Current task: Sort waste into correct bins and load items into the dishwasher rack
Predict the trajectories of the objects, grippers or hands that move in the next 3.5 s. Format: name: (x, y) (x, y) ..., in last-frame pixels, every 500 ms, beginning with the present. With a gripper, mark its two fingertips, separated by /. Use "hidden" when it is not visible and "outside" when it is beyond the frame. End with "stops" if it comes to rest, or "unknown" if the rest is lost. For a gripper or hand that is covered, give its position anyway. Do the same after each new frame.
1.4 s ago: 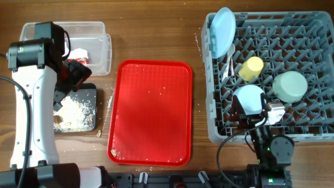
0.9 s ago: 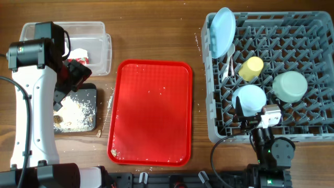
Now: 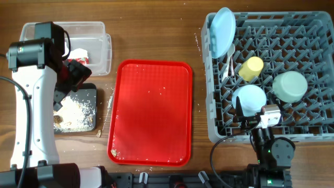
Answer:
robot's left gripper: (62, 104)/(83, 81) (69, 106)/(93, 88) (81, 112)/(106, 103) (84, 97)/(109, 95) (90, 100)/(114, 98) (91, 100)/(116, 100) (93, 99)/(120, 102) (94, 99)/(120, 102)

